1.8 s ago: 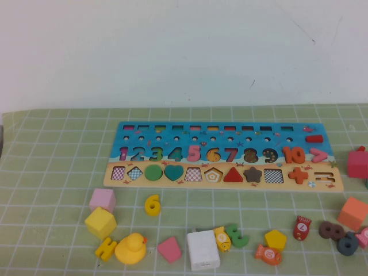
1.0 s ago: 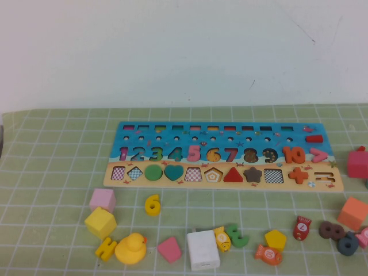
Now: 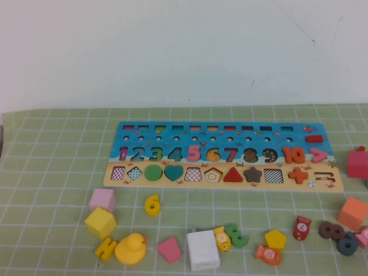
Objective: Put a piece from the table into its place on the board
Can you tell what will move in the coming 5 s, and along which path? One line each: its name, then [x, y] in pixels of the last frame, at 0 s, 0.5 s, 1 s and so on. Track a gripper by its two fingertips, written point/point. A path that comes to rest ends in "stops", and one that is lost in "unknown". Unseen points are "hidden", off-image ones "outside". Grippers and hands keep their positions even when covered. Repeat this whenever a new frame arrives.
yellow number 6: [152, 205] [152, 205] [152, 205] [152, 205] [152, 205] [152, 205] [152, 205] [152, 205] [151, 202] [197, 134] [211, 152]
robot's left gripper: outside outside outside outside [22, 127]/[22, 127] [96, 140]/[96, 140] [132, 194]/[153, 199] [140, 199]/[163, 203] [145, 200]/[159, 203] [192, 133]/[205, 135] [206, 149]/[218, 151]

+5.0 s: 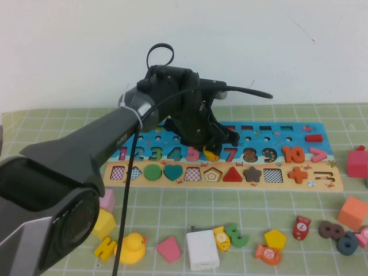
robot's left gripper: [206, 149]/[218, 151] [205, 150]/[218, 153] [208, 153]/[221, 156] [207, 153]/[220, 155] [206, 140]/[229, 145] [207, 118]/[208, 119] outside outside outside outside outside

